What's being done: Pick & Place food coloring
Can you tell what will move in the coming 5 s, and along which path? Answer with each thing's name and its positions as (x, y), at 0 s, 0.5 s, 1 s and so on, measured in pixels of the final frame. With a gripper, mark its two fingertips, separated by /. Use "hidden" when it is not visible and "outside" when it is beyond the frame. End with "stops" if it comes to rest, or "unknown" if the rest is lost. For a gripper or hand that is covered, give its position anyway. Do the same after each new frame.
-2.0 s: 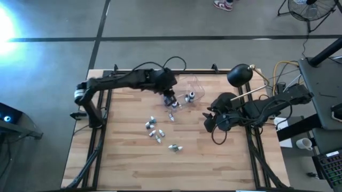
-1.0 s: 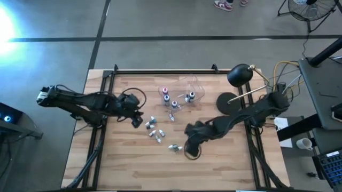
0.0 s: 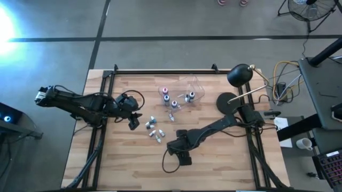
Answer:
clear plastic container: (182, 93) (182, 93) (182, 93) (182, 93) (182, 93) (182, 93) (182, 93) (182, 93) (182, 93) (182, 97) (182, 100)
small dark food coloring bottle: (186, 98) (186, 98) (186, 98) hidden (186, 98) (186, 98) (186, 98) (186, 98) (186, 98) (187, 103) (187, 108)
large pink food coloring bottle: (165, 92) (165, 92) (165, 92) (165, 92) (165, 92) (165, 92) (165, 92) (165, 92) (165, 92) (166, 96) (167, 100)
large blue food coloring bottle: (167, 100) (167, 100) (167, 100) (167, 100) (167, 100) (167, 100) (167, 100) (167, 100) (167, 100) (167, 104) (168, 107)
large dark food coloring bottle: (191, 97) (191, 97) (191, 97) hidden (191, 97) (191, 97) (191, 97) (191, 97) (191, 97) (192, 102) (192, 106)
robot's right gripper: (181, 154)/(180, 148) (180, 150)/(180, 148) (182, 108)/(184, 108) (182, 88)/(187, 87) (175, 124)/(182, 122) (169, 121)/(176, 120) (168, 117)/(174, 116) (170, 118)/(176, 117) (166, 121)/(171, 119) (169, 124)/(171, 123) (171, 123)/(173, 122)

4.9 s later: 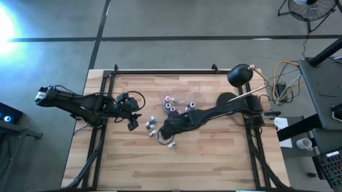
small dark food coloring bottle: (172, 145) (172, 145) hidden hidden hidden hidden hidden (192, 97) stops
robot's left gripper: (140, 109)/(142, 114) (140, 109)/(142, 114) (140, 110)/(142, 115) (140, 115)/(142, 119) (139, 116)/(141, 121) (139, 116)/(141, 120) (142, 116)/(144, 120) (145, 118)/(147, 122) (150, 121)/(152, 125) (150, 122)/(150, 123) (158, 99)/(158, 100)
robot's right gripper: (170, 128)/(171, 128) (179, 98)/(183, 97) (179, 126)/(184, 118) (173, 149)/(173, 140) (170, 147)/(170, 142) (167, 139)/(167, 138) (182, 97)/(187, 94) (190, 127)/(195, 121) (194, 134)/(200, 129) (193, 133)/(200, 128) (194, 121)/(200, 117)

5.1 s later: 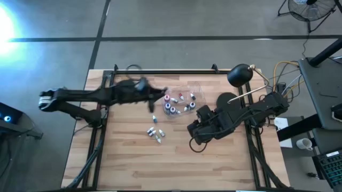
robot's left gripper: (165, 92)/(166, 94) (160, 84)/(163, 94) (149, 117)/(152, 123) (151, 121)/(155, 127) (151, 126)/(155, 131) (152, 127)/(153, 129) (152, 127)/(153, 129) (153, 129)/(153, 132) (152, 129)/(152, 134) stops
robot's right gripper: (196, 120)/(202, 116) (197, 123)/(203, 118) (194, 126)/(199, 121) (195, 128)/(200, 123) stops

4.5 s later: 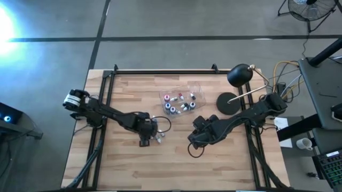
robot's left gripper: (151, 130)/(151, 135) (152, 131)/(152, 134) (153, 121)/(154, 122) (179, 82)/(181, 85) (159, 97)/(161, 103) (150, 115)/(150, 121) (156, 114)/(154, 120) (155, 119)/(153, 124) (155, 121)/(154, 125) (155, 122)/(155, 124) (156, 112)/(156, 113)
robot's right gripper: (195, 130)/(201, 125) (195, 129)/(200, 125) (195, 120)/(200, 116) (201, 103)/(207, 99) (203, 112)/(208, 108) (200, 117)/(205, 112) stops

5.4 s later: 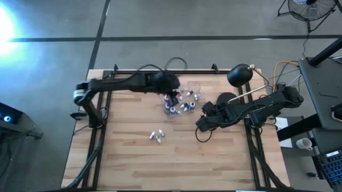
small blue food coloring bottle: (180, 91) (184, 102) stops
small dark red food coloring bottle: (152, 135) (152, 135) (152, 135) (152, 135) hidden hidden (149, 136) (146, 137) stops
robot's left gripper: (178, 87)/(179, 90) (158, 101)/(159, 107) (148, 128)/(152, 132) (154, 129)/(158, 132) (153, 131)/(157, 134) (154, 133)/(156, 134) (154, 133)/(154, 134) (152, 132)/(152, 133) (148, 134)/(152, 137) stops

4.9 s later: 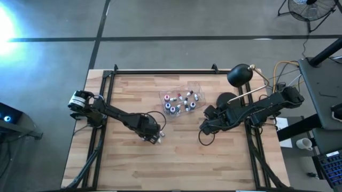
small dark red food coloring bottle: (145, 137) (144, 137) (144, 137) hidden hidden (185, 94) stops
small yellow food coloring bottle: (158, 139) (158, 139) (158, 139) (158, 139) hidden hidden hidden hidden hidden hidden (176, 86)
robot's left gripper: (147, 135)/(150, 137) (148, 136)/(149, 136) (148, 135)/(149, 136) (168, 91)/(169, 92) (173, 85)/(175, 91) (157, 129)/(154, 134) (165, 141)/(161, 146) (162, 141)/(159, 144) (161, 141)/(159, 142) (152, 130)/(151, 131) (177, 81)/(177, 82)

